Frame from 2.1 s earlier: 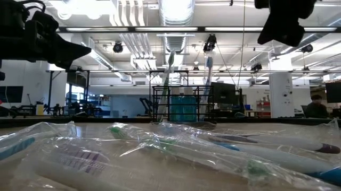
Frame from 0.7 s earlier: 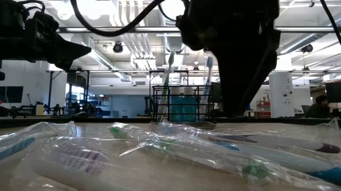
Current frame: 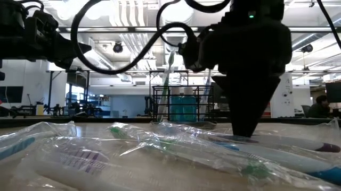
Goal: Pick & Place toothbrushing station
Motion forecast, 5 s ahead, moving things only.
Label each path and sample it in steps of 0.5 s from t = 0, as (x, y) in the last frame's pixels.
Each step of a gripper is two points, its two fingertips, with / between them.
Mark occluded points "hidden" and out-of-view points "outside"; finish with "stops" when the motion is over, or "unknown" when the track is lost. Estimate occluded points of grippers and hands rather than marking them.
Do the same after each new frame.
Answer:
wrapped white and purple toothbrush: (251, 138) (248, 136) (235, 57) hidden hidden (287, 6) (297, 13) (297, 17) (285, 14) (266, 8) (214, 11)
robot's right gripper: (238, 148)/(243, 141) (243, 146)/(244, 145) (227, 85)/(227, 86) outside outside outside (299, 2)/(299, 2) (297, 11)/(296, 12) (294, 14)/(293, 14) outside outside

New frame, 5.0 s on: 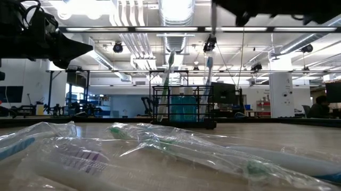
wrapped white and purple toothbrush: (214, 11) (201, 32) (199, 63) (199, 70) (199, 77) (199, 80) (199, 80) (200, 81) (201, 83) (207, 83) (208, 83)
robot's right gripper: outside (199, 37)/(199, 37) (197, 64)/(197, 64) (197, 75)/(197, 75) (197, 81)/(197, 81) (196, 82)/(198, 84) (196, 80)/(198, 82) (198, 81)/(200, 83) (199, 83)/(201, 84) (204, 84)/(207, 86) (202, 63)/(205, 66)

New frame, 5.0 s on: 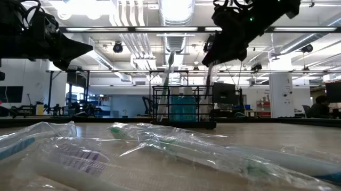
robot's left gripper: (91, 52)/(90, 51) (91, 52)/(91, 51) (91, 50)/(91, 50) (91, 47)/(91, 47) (90, 45)/(90, 45) (90, 45)/(90, 45) (90, 47)/(90, 46) (89, 51)/(89, 51) (93, 29)/(93, 28) (117, 30)/(117, 30) (116, 25)/(116, 22)
robot's right gripper: (202, 63)/(205, 66) (199, 50)/(202, 52) (201, 32)/(203, 36) outside outside outside outside (289, 20)/(289, 20) (279, 28)/(279, 28) (278, 24)/(278, 24) (278, 24)/(278, 24)

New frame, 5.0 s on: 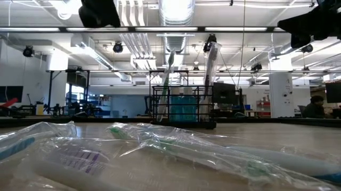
wrapped white and blue toothbrush: (28, 141) (28, 141) (28, 141) (26, 141) (25, 141) (51, 139) (89, 39) hidden hidden hidden hidden
wrapped toothbrush with purple bristles: (85, 171) (85, 171) (85, 171) (86, 171) (86, 171) (180, 171) (206, 172) stops
robot's left gripper: (117, 24)/(116, 21) (83, 54)/(81, 42) (77, 44)/(44, 31) (72, 98)/(24, 101) (61, 137)/(20, 142) (62, 122)/(58, 123) (104, 33)/(102, 35) outside outside outside outside
robot's right gripper: (278, 24)/(278, 24) (278, 24)/(278, 24) (278, 24)/(278, 24) (279, 24)/(279, 24) (279, 24)/(279, 24) (279, 24)/(279, 24) (277, 19)/(277, 19) outside outside outside outside

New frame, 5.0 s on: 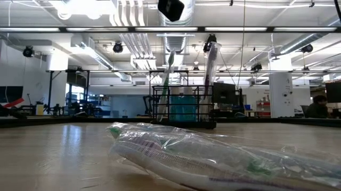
wrapped white and blue toothbrush: hidden hidden hidden hidden hidden hidden hidden (240, 3) (245, 8) (247, 13) (246, 12)
robot's left gripper: outside outside outside outside outside outside outside outside (84, 14)/(83, 14) (78, 20)/(78, 19) (88, 30)/(87, 30)
robot's right gripper: outside outside outside outside outside outside outside outside (236, 3)/(236, 4) (241, 4)/(240, 4) (237, 4)/(237, 5)

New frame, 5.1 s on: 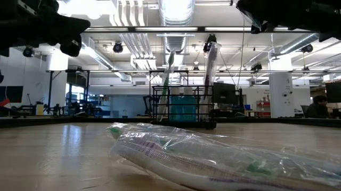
wrapped white and blue toothbrush: (245, 12) (235, 8) (207, 4) (190, 1) (179, 1) (177, 1) (177, 1) (174, 2) (147, 2) (109, 9) (83, 15)
robot's left gripper: (90, 28)/(89, 28) (97, 16)/(97, 15) outside outside outside outside outside outside outside outside (88, 3)/(87, 2)
robot's right gripper: (237, 3)/(236, 4) (226, 2)/(226, 3) outside outside outside outside outside outside outside outside (257, 8)/(257, 8)

